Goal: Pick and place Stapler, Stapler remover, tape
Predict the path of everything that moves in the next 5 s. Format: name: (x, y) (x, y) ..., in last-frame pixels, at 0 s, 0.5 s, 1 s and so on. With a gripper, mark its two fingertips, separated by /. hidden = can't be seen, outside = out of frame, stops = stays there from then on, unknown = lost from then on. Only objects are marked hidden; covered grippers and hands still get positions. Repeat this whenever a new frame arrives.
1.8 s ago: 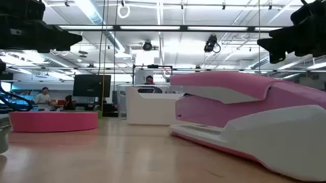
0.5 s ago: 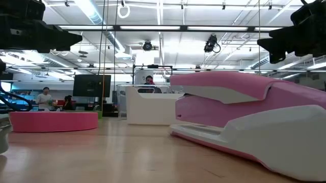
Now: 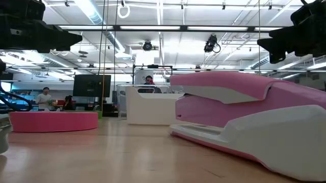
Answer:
robot's left gripper: (81, 39)/(77, 38) (82, 39)/(78, 39) (81, 39)/(77, 38) (80, 38)/(76, 37) (81, 36)/(76, 35) (81, 33)/(77, 31) stops
robot's right gripper: (269, 35)/(258, 43) (269, 32)/(258, 40) (252, 31)/(252, 38) (250, 66)/(255, 71) (250, 72)/(255, 76) (252, 99)/(259, 103) (245, 97)/(251, 102) (249, 107)/(253, 109) (251, 115)/(256, 115) (251, 119)/(256, 118) (254, 122)/(256, 123)

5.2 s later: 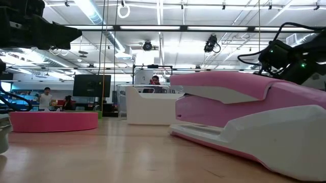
robot's left gripper: (81, 33)/(77, 32) (81, 33)/(77, 32) (83, 35)/(79, 33) (83, 35)/(79, 33) (83, 35)/(79, 34) (83, 35)/(79, 34) (83, 38)/(79, 35) (87, 62)/(87, 61) (83, 84)/(85, 85) (80, 104)/(83, 107) (81, 114)/(83, 118)
robot's right gripper: (253, 121)/(255, 121) (234, 92)/(235, 92) (215, 63)/(216, 64) (188, 72)/(189, 73) (183, 83)/(185, 84) (182, 82)/(186, 84) (178, 79)/(183, 82) (168, 61)/(173, 65) (157, 42)/(160, 47) (156, 38)/(158, 44) (155, 37)/(158, 43)

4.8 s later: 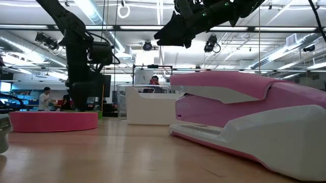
green tape roll: (83, 115) (80, 110) (92, 81) (116, 24) (127, 1) (138, 4) hidden hidden hidden hidden hidden
robot's left gripper: (80, 110)/(82, 113) (81, 119)/(81, 120) (92, 94)/(92, 94) outside outside outside outside (132, 16)/(128, 2) (126, 26)/(121, 13) stops
robot's right gripper: (155, 37)/(158, 43) (155, 37)/(158, 43) (155, 37)/(158, 43) (150, 20)/(153, 29) outside/(151, 10) (149, 4)/(153, 13) (151, 13)/(152, 15) (180, 47)/(182, 47) (198, 77)/(200, 77) (204, 95)/(205, 95) (199, 94)/(205, 94)

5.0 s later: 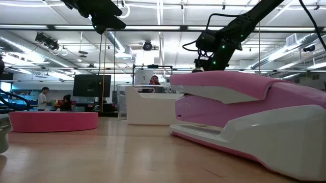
pink tape roll: (53, 121) (53, 121) (53, 121) (53, 121) (55, 115) (58, 100) (100, 53) (134, 16) (141, 8) (143, 12) (153, 30)
robot's left gripper: (126, 26)/(121, 14) (117, 39)/(112, 27) (88, 82)/(88, 75) (63, 113)/(63, 108) (51, 128)/(49, 128) (63, 113)/(62, 113) (119, 37)/(120, 38) (128, 9)/(131, 11) (133, 4)/(136, 5) (133, 3)/(136, 5) (128, 5)/(135, 11)
robot's right gripper: (199, 94)/(205, 94) (189, 82)/(197, 83) (173, 37)/(175, 45) (169, 25)/(171, 34) (169, 25)/(171, 34) (169, 27)/(172, 35) (168, 22)/(170, 32) outside/(162, 11) outside/(159, 8) (155, 6)/(156, 11) (165, 28)/(166, 31)

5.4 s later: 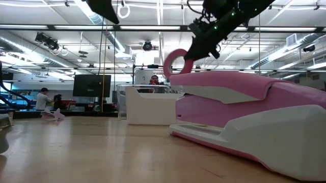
pink tape roll: (178, 65) (187, 76) (193, 83) hidden hidden hidden hidden hidden hidden hidden hidden
robot's left gripper: (113, 19)/(117, 24) (102, 19)/(106, 23) stops
robot's right gripper: (185, 58)/(187, 60) (193, 68)/(195, 71) (197, 78)/(199, 81) (200, 81)/(202, 84) (200, 82)/(201, 85) (199, 83)/(201, 86) (198, 82)/(204, 89) (200, 84)/(201, 85) (193, 80)/(194, 82) (192, 88)/(197, 93) (193, 87)/(201, 95)

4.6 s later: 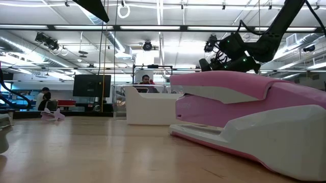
robot's right gripper: (192, 87)/(198, 94) (194, 88)/(201, 96) (198, 88)/(205, 96) (200, 82)/(206, 90) (224, 73)/(228, 83) (265, 86)/(271, 92) (262, 95)/(269, 98) (260, 113)/(267, 113) (261, 122)/(264, 121) (258, 109)/(259, 109) (217, 48)/(217, 48)

